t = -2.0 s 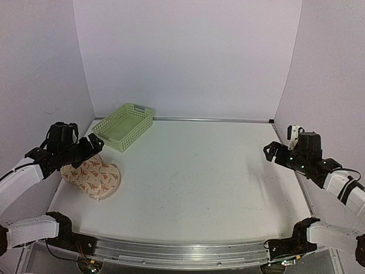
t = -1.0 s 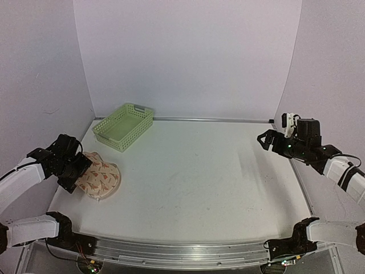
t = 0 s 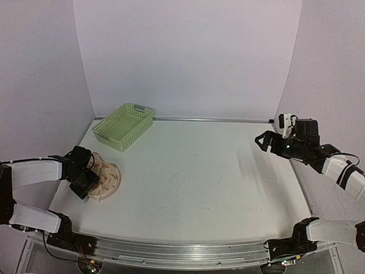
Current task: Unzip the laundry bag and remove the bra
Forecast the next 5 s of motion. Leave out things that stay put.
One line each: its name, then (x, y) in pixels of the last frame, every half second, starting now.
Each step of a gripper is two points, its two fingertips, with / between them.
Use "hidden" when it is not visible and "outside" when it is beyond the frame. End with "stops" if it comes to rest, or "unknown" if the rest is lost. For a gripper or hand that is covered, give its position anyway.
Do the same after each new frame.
peach patterned laundry bag: (95, 176) (98, 175) (109, 177) (144, 176) (171, 173) (182, 168) (184, 167) (186, 166) (182, 162) (182, 164) (178, 166)
robot's left gripper: (86, 193)/(95, 182) (91, 190)/(95, 186) (103, 190)/(104, 189) (136, 188)/(137, 187) (162, 184)/(163, 183) (177, 175)/(178, 173) (179, 176)/(180, 175) (178, 177)/(181, 173) (167, 176)/(179, 167) (168, 176)/(174, 172) (169, 173)/(170, 173)
robot's right gripper: (256, 139)/(272, 146) (254, 140)/(270, 146) (238, 145)/(253, 151) (220, 160)/(233, 168) (211, 170)/(222, 182) (200, 173)/(208, 185) (196, 172)/(201, 179) (199, 176)/(199, 176) stops

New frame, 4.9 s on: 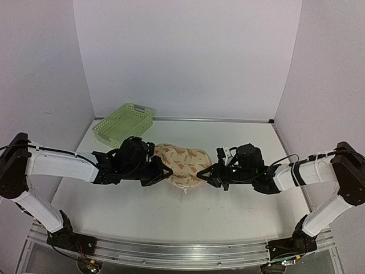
peach patterned laundry bag: (180, 165) (170, 168) (164, 169) (163, 169) (163, 169) (163, 169) (162, 169) (163, 169) (169, 171) (184, 171) (198, 173)
robot's left gripper: (170, 173)/(171, 172) (159, 176)/(160, 175) (159, 174)/(160, 173) (161, 175)/(161, 174) (160, 175)/(161, 173) (160, 175)/(161, 173) (160, 175)/(161, 173) (160, 174)/(161, 173) (163, 175)/(164, 173) (174, 171)/(175, 170) (188, 174)/(190, 174)
robot's right gripper: (198, 175)/(198, 176) (192, 178)/(199, 184) (182, 181)/(194, 180) (175, 183)/(188, 180) (175, 187)/(187, 184) (176, 183)/(183, 182) (177, 183)/(179, 183) (178, 183)/(179, 183) (188, 187)/(189, 187) (205, 191)/(205, 191) (221, 199)/(221, 199)

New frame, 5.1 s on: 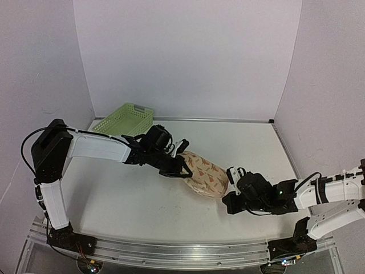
peach patterned laundry bag: (201, 174) (196, 173) (188, 170) (180, 167) (179, 167) (178, 168) (180, 169) (185, 172) (192, 174) (202, 176) (205, 174)
robot's left gripper: (189, 175)/(191, 175) (186, 175)/(189, 176) (165, 167)/(177, 166) (153, 188)/(166, 180) (153, 195)/(163, 182) (161, 192)/(166, 180) (165, 185)/(165, 184) (166, 187)/(166, 186) (171, 186)/(172, 185) (179, 183)/(180, 183) (178, 170)/(179, 169)
robot's right gripper: (224, 200)/(224, 199) (220, 201)/(220, 201) (208, 202)/(209, 202) (184, 193)/(184, 193) (176, 191)/(177, 191) (173, 194)/(173, 194) (173, 196)/(173, 196) (190, 199)/(191, 199) (208, 198)/(208, 198) (210, 206)/(210, 206) (194, 200)/(195, 200)

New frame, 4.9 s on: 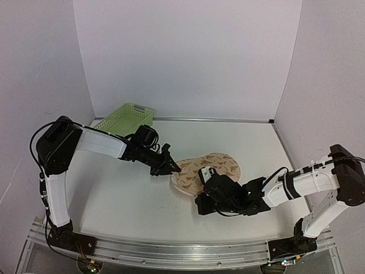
peach patterned laundry bag: (205, 174) (203, 171) (200, 171) (193, 175) (190, 178) (190, 178) (190, 179) (189, 180) (190, 183) (188, 185) (187, 185)
robot's left gripper: (178, 172)/(180, 171) (161, 164)/(170, 158) (150, 164)/(160, 155) (152, 177)/(161, 164) (157, 185)/(164, 171) (153, 190)/(160, 175) (155, 193)/(162, 179) (161, 185)/(161, 184) stops
robot's right gripper: (196, 201)/(197, 201) (185, 189)/(185, 189) (174, 181)/(174, 181) (168, 184)/(168, 184) (165, 191)/(165, 191) (164, 191)/(165, 191) (162, 193)/(163, 193) (164, 195)/(164, 195) (171, 196)/(171, 196) (184, 199)/(184, 199) (196, 201)/(196, 201)

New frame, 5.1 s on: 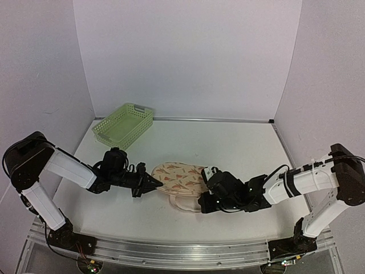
peach patterned laundry bag: (187, 185) (187, 182) (191, 180) (189, 178) (186, 175) (186, 172) (184, 173) (182, 173) (181, 173) (181, 174) (185, 174)
robot's left gripper: (161, 184)/(161, 184) (157, 179)/(158, 179) (165, 173)/(166, 171) (160, 162)/(167, 155) (144, 166)/(154, 158) (159, 180)/(169, 171) (170, 188)/(181, 177) (176, 191)/(183, 179) (180, 186)/(180, 184) stops
robot's right gripper: (200, 201)/(200, 201) (216, 203)/(216, 203) (214, 203)/(214, 203) (205, 200)/(205, 200) (186, 198)/(186, 198) (175, 195)/(175, 195) (178, 196)/(179, 196) (179, 195)/(180, 195) (182, 198)/(183, 198) (192, 201)/(192, 201) (206, 204)/(207, 204)

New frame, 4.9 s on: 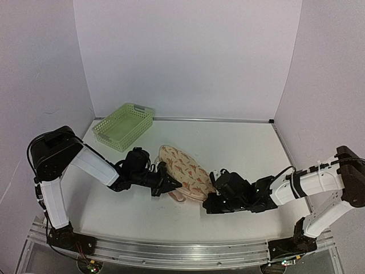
peach patterned laundry bag: (185, 174) (186, 175) (188, 173) (192, 170) stops
robot's left gripper: (181, 186)/(181, 185) (181, 187)/(181, 186) (180, 178)/(180, 178) (179, 169)/(181, 168) (166, 162)/(175, 158) (152, 165)/(163, 158) (151, 185)/(163, 172) (161, 188)/(172, 174) (164, 192)/(173, 179) (170, 184)/(172, 183) (171, 185)/(172, 184)
robot's right gripper: (204, 204)/(205, 204) (219, 197)/(220, 197) (217, 203)/(217, 203) (202, 207)/(203, 207) (184, 200)/(184, 200) (173, 196)/(173, 196) (173, 197)/(174, 197) (175, 199)/(176, 199) (176, 197)/(176, 197) (179, 198)/(179, 198) (187, 201)/(187, 201)

